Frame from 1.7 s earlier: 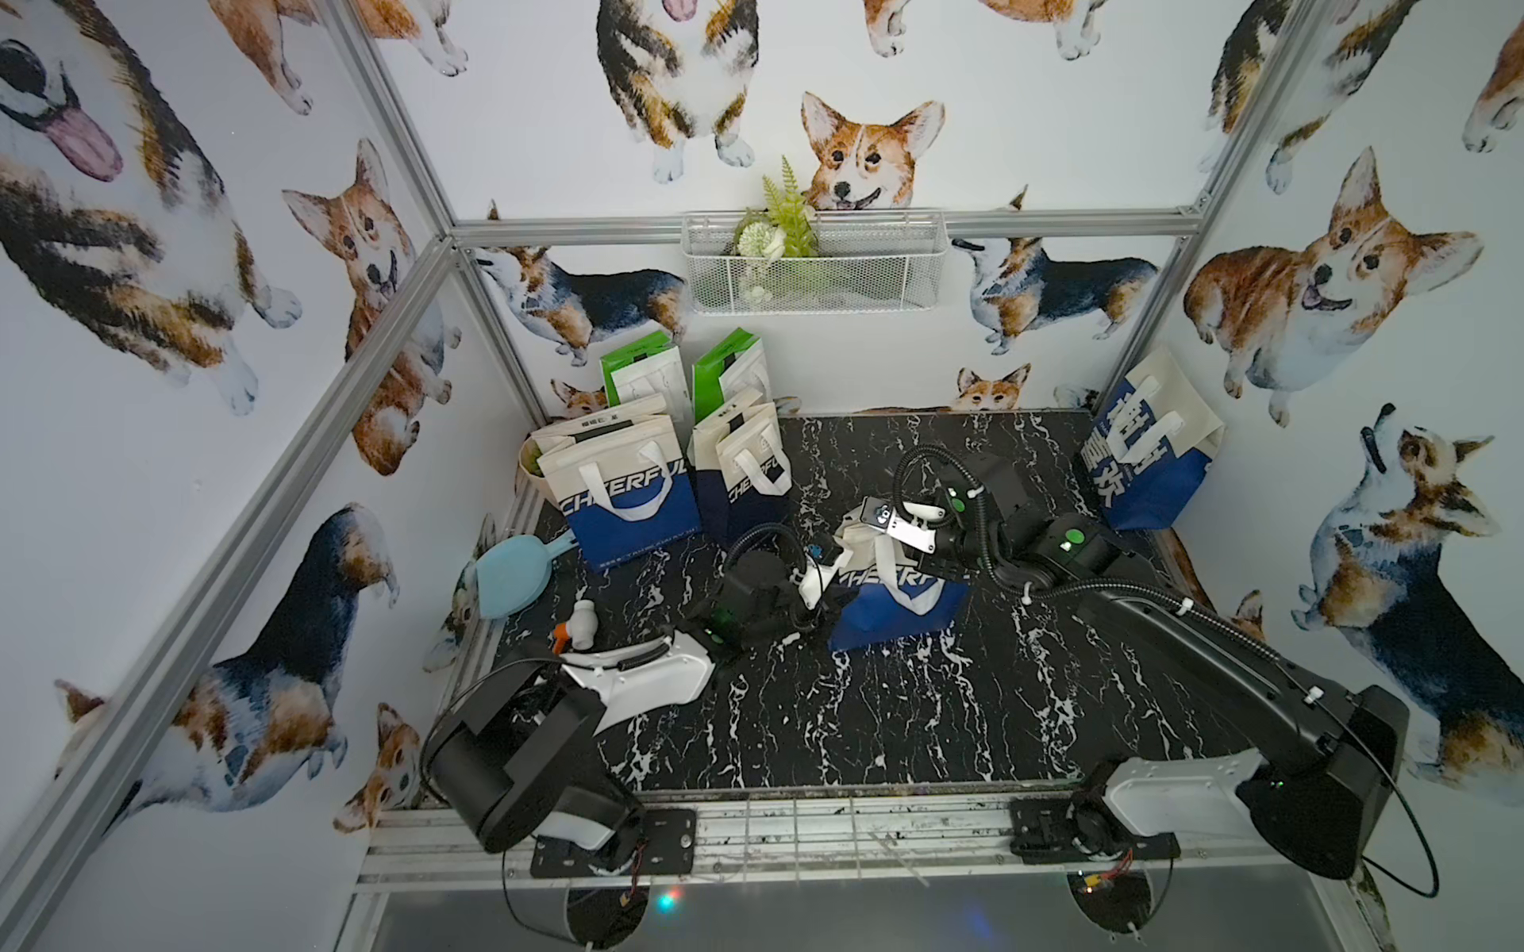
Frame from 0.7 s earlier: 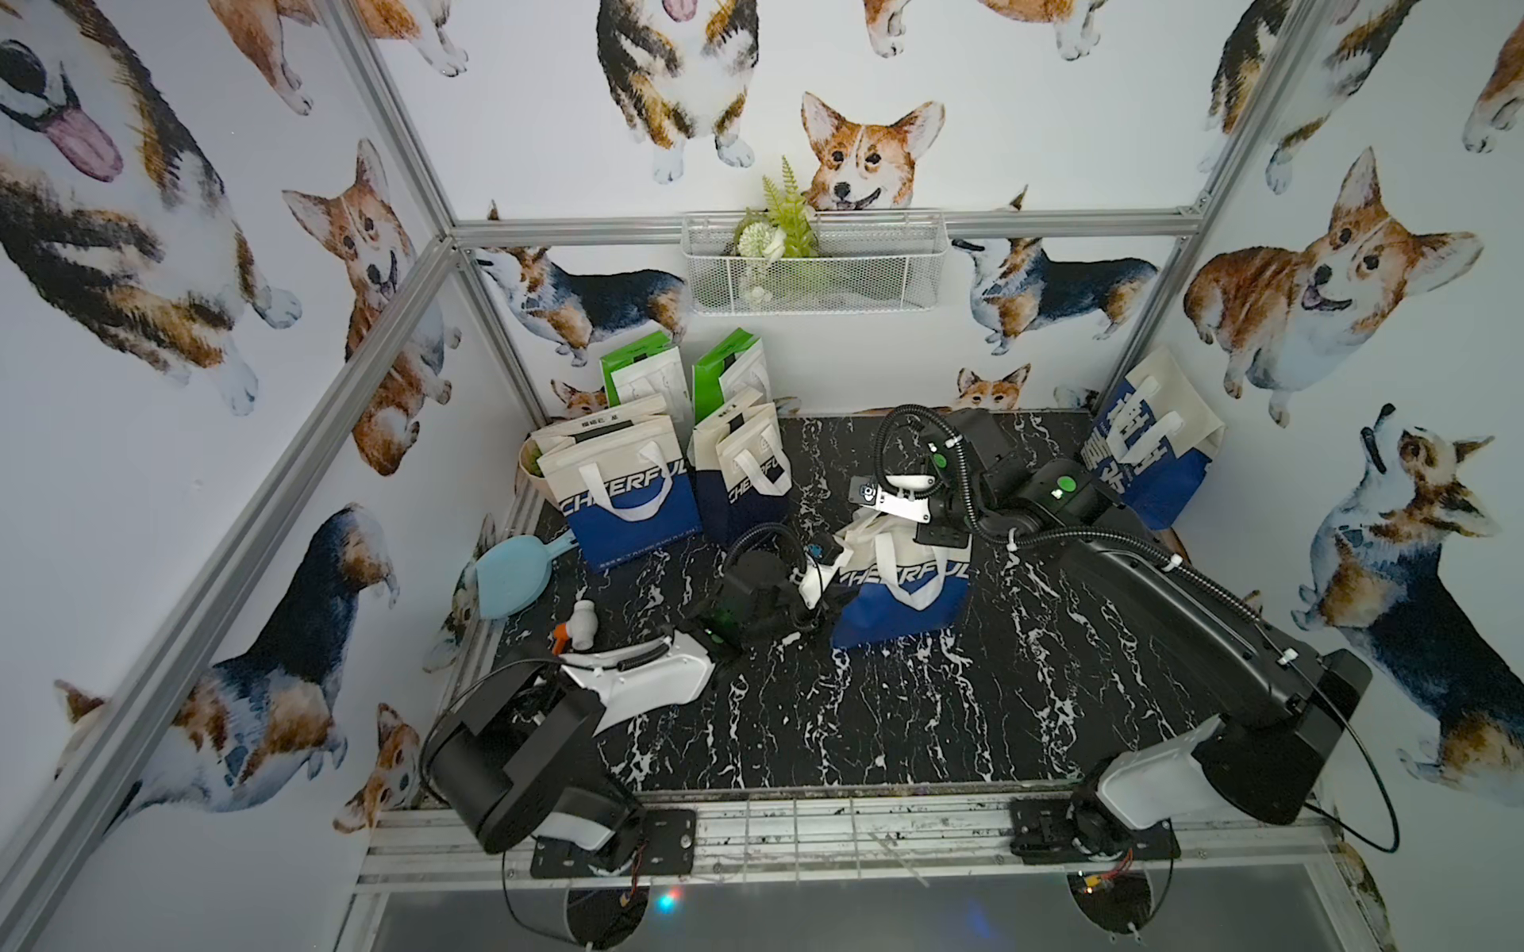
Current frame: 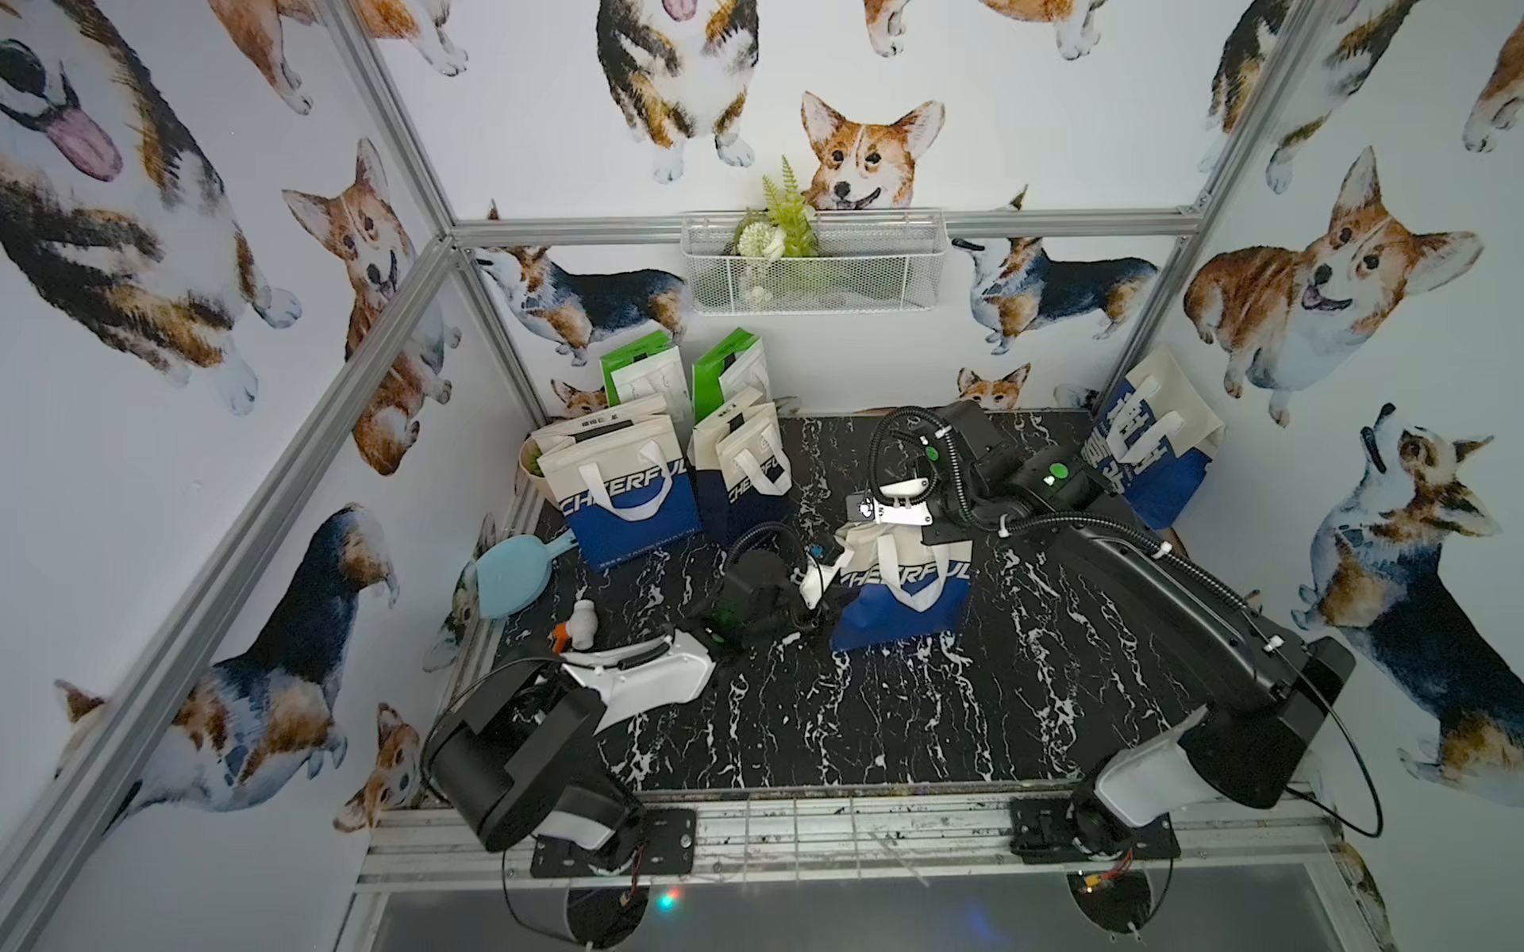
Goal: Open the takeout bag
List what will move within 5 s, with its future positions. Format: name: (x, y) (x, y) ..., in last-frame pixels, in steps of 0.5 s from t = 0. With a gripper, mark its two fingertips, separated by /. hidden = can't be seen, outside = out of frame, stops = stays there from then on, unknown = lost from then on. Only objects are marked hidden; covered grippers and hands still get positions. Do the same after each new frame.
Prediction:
blue and white takeout bag: (900, 581) (900, 581) (900, 580) (904, 575) (902, 568) (848, 559) (764, 546) (681, 533) (658, 536) stops
left gripper: (853, 585)/(857, 593) (853, 585)/(857, 593) (853, 585)/(857, 593) (855, 587)/(860, 594) (852, 588)/(856, 595) (798, 576)/(805, 582) (716, 557)/(725, 560) (633, 537)/(645, 538) (628, 553)/(645, 547) (643, 577)/(669, 570) (661, 600)/(705, 611)
right gripper: (886, 528)/(891, 535) (887, 528)/(892, 535) (888, 526)/(893, 534) (895, 515)/(900, 522) (918, 504)/(923, 513) (938, 518)/(946, 523) (953, 546)/(967, 542) (968, 573)/(989, 560) (964, 552)/(986, 538) (985, 524)/(1006, 510) (1089, 508)/(1108, 496)

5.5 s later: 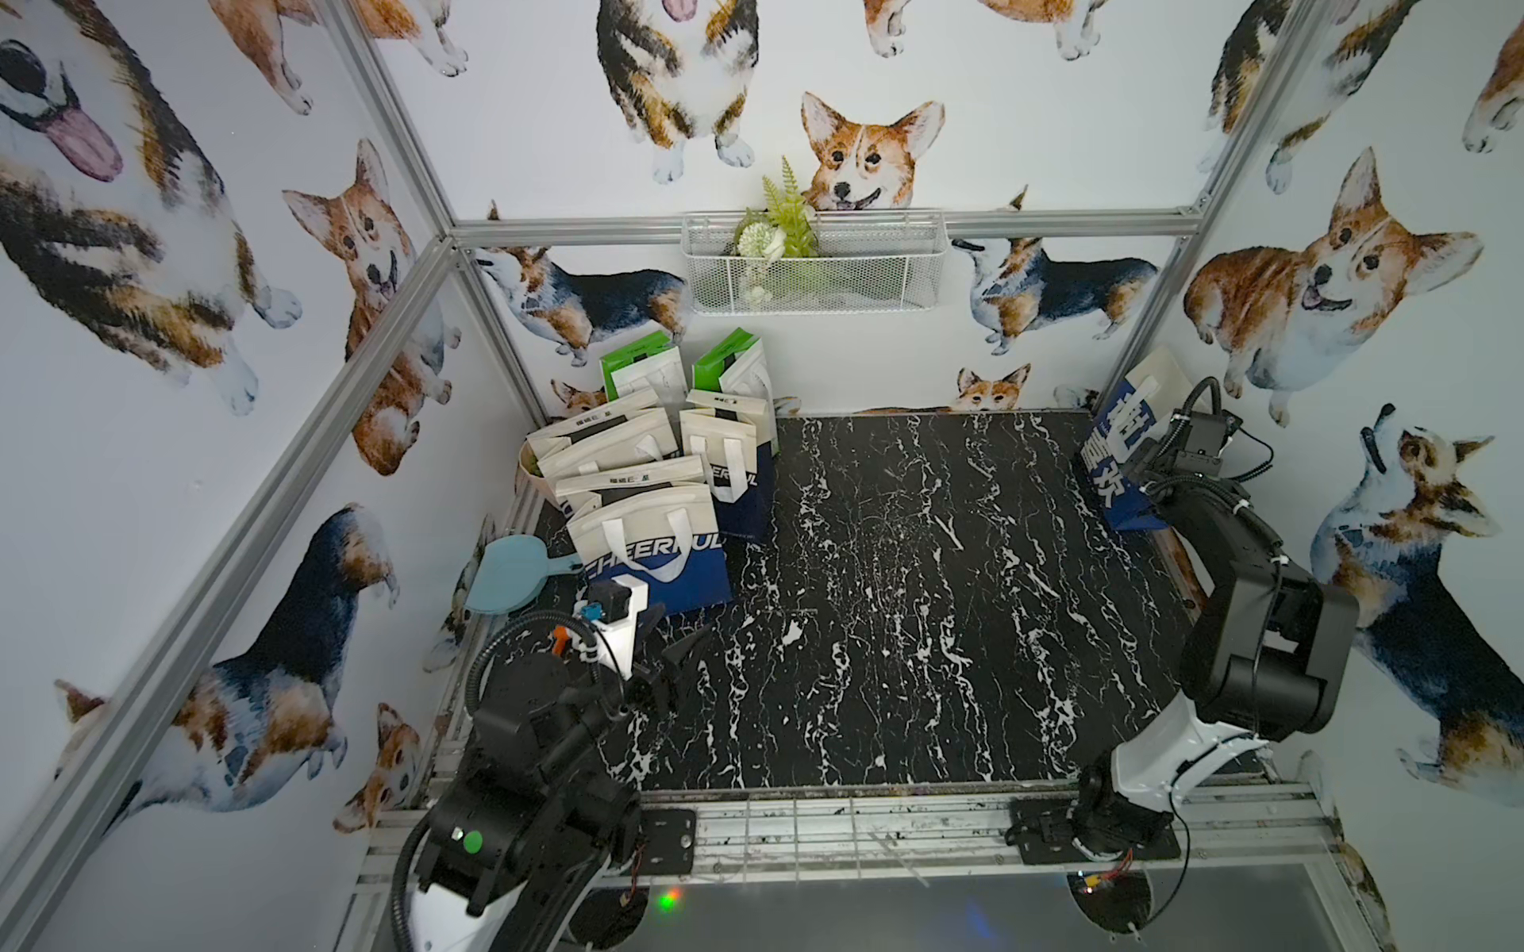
blue and white takeout bag: (1145, 445) (1134, 444) (1112, 459) (949, 497) (869, 565) (867, 590) (867, 589) (869, 581) (857, 585) (863, 591) (874, 597)
left gripper: (664, 614)/(710, 633) (664, 614)/(710, 633) (667, 612)/(712, 631) (677, 608)/(724, 625) (685, 606)/(733, 619) (718, 618)/(759, 627) (794, 624)/(822, 649) (812, 581)/(824, 600) (812, 537)/(826, 560) (841, 528)/(850, 550) (876, 528)/(879, 547)
right gripper: (1119, 481)/(1136, 471) (1114, 481)/(1131, 471) (1074, 483)/(1088, 474) (953, 539)/(963, 531) (900, 612)/(910, 605) (927, 633)/(941, 625) (988, 599)/(1005, 588) (938, 574)/(948, 555) (900, 617)/(912, 606) (890, 629)/(901, 621) (886, 633)/(895, 626)

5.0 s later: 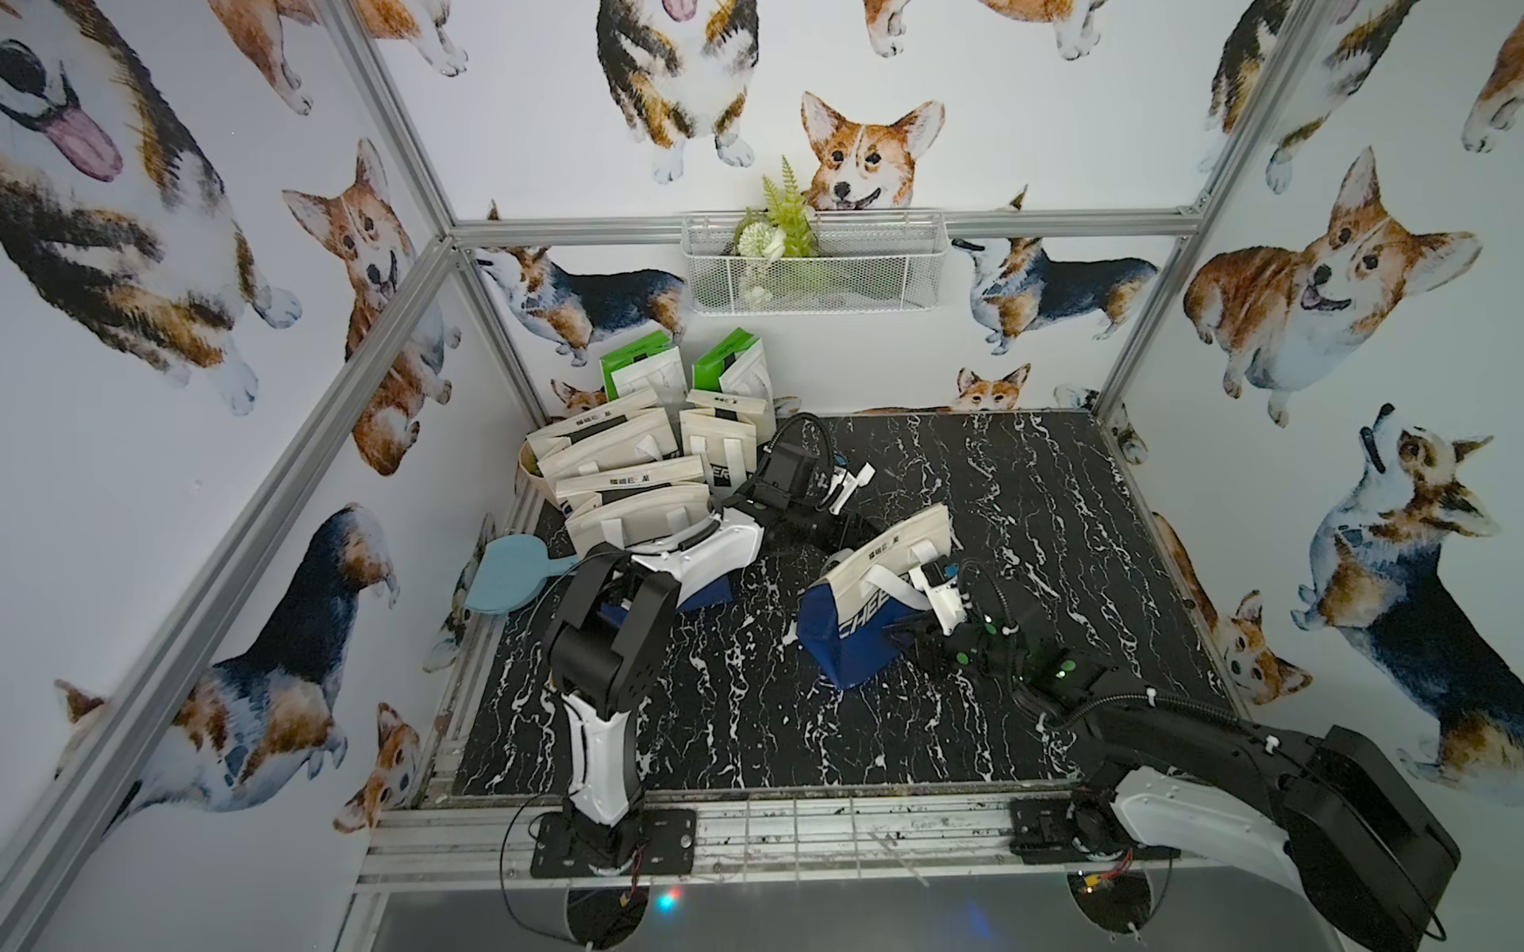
blue and white takeout bag: (874, 597) (874, 597) (874, 597) (877, 597) (883, 594) (879, 585) (881, 574) (886, 561) (883, 552) stops
left gripper: (876, 528)/(879, 547) (774, 543)/(791, 557) (751, 650)/(773, 669) (802, 684)/(817, 706) (849, 645)/(865, 657) (826, 615)/(839, 625) (825, 590)/(835, 598) (834, 575)/(841, 580) stops
right gripper: (886, 633)/(895, 626) (893, 628)/(903, 621) (903, 624)/(913, 616) (908, 624)/(918, 617) (910, 626)/(919, 619) (912, 622)/(923, 615) (906, 625)/(926, 610) (895, 613)/(917, 596) (853, 588)/(886, 569) (841, 562)/(857, 528) (831, 552)/(841, 505)

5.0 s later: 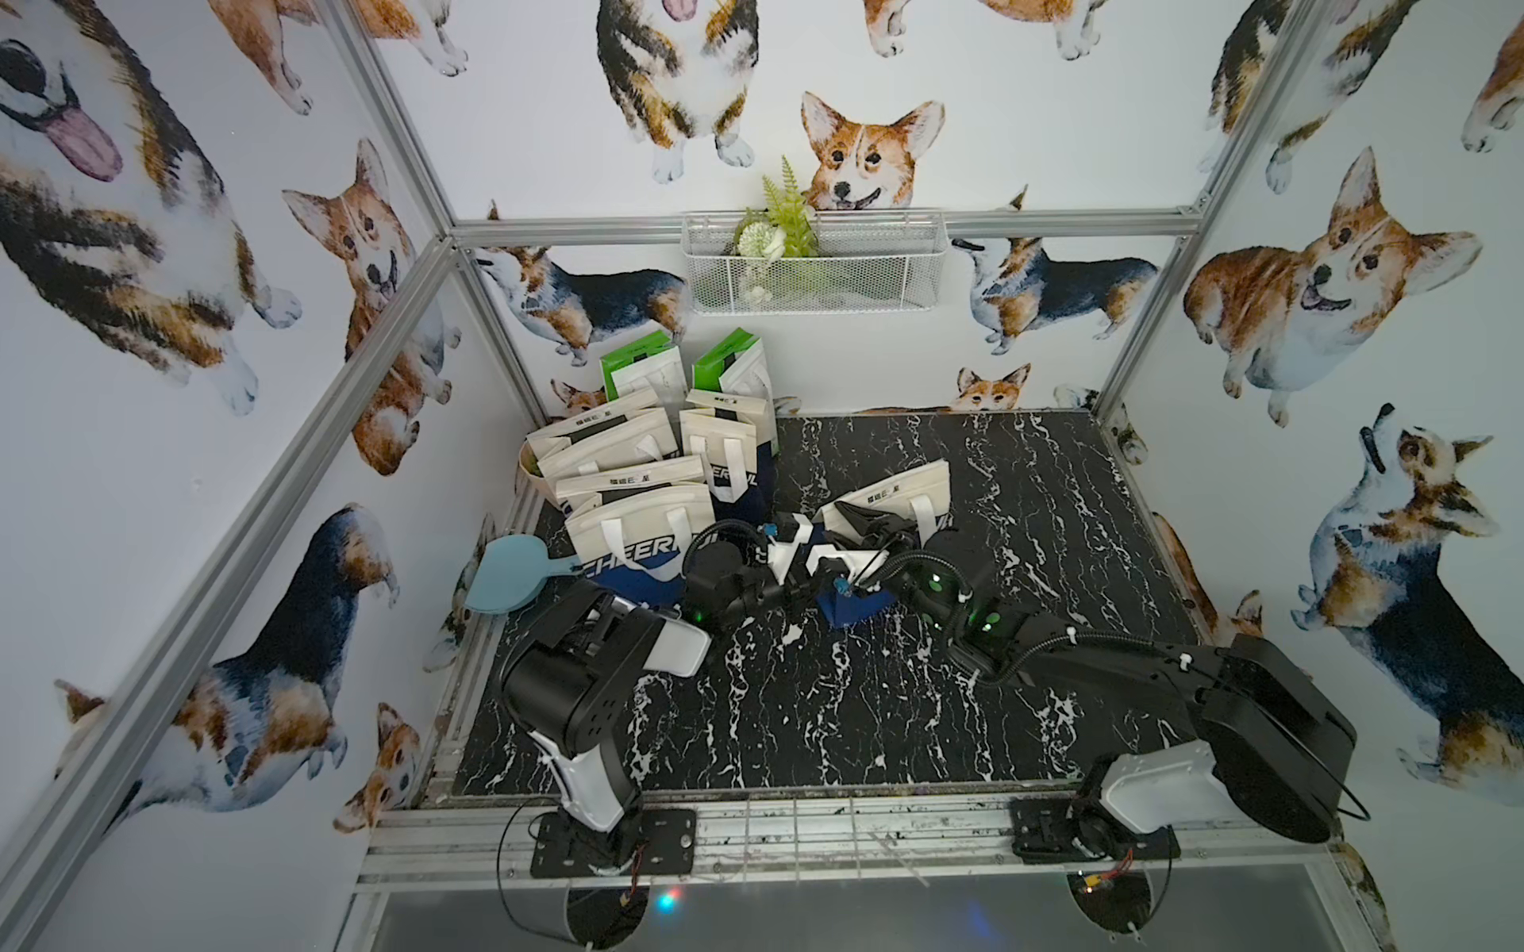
right gripper: (831, 552)/(841, 505) (830, 551)/(835, 506) (833, 545)/(836, 502) (845, 533)/(848, 490) (867, 524)/(874, 488) (858, 528)/(865, 490) (850, 532)/(855, 491) (842, 535)/(846, 495) (848, 529)/(852, 496) (860, 519)/(868, 489) (854, 534)/(859, 501)

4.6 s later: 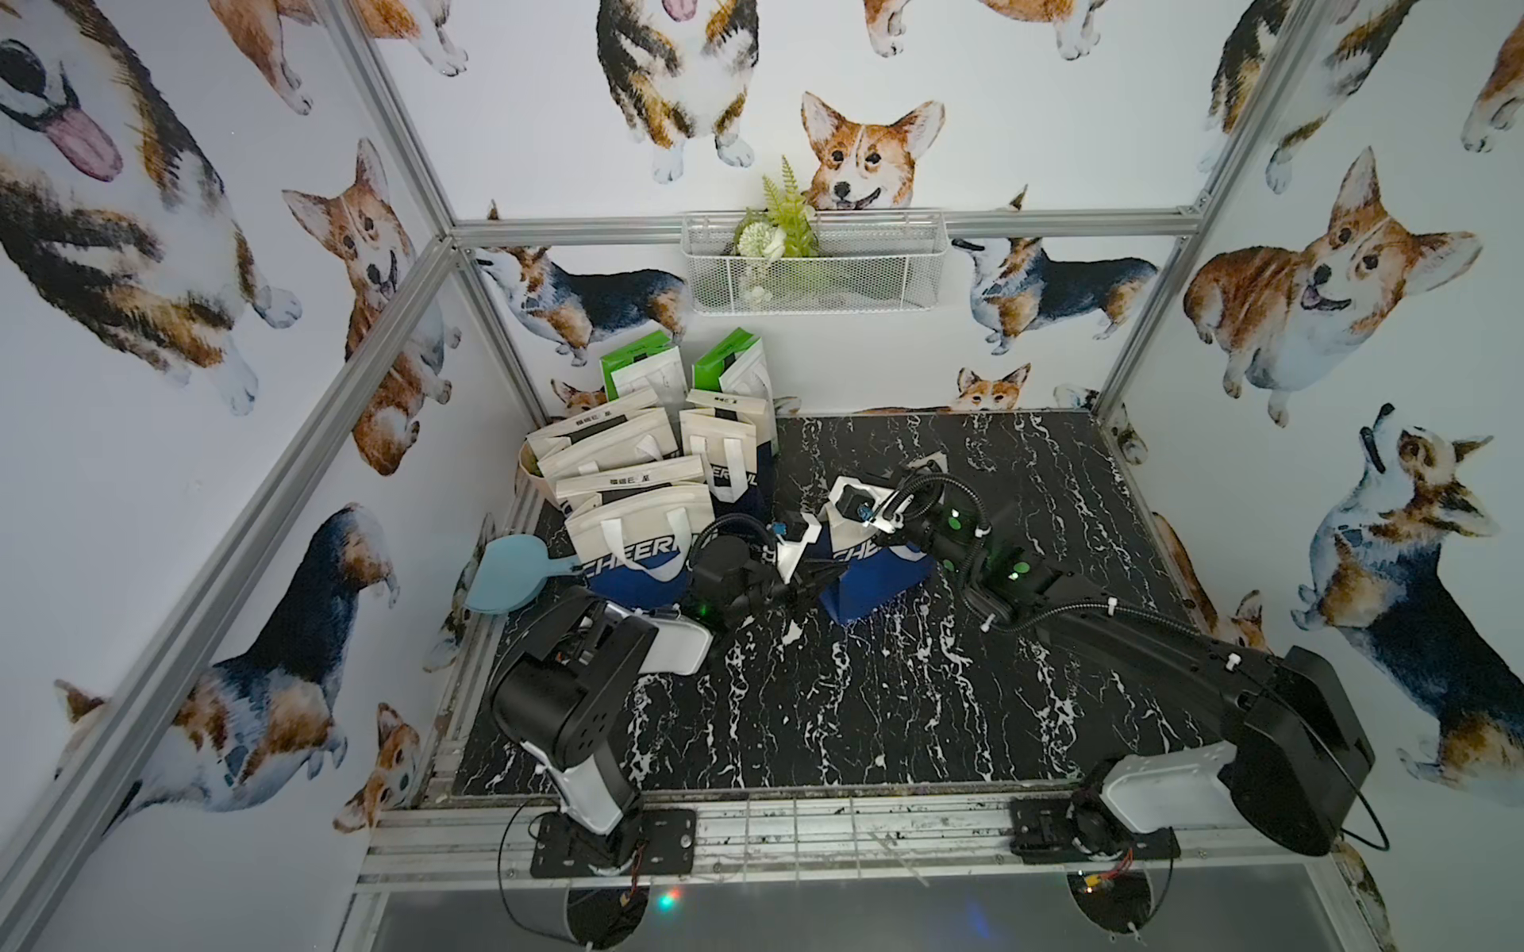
right gripper: (862, 516)/(872, 488) (852, 538)/(856, 504) (844, 538)/(845, 502) (841, 530)/(841, 494) (841, 525)/(839, 495) (844, 520)/(841, 492) (848, 514)/(845, 488) (852, 516)/(853, 500) stops

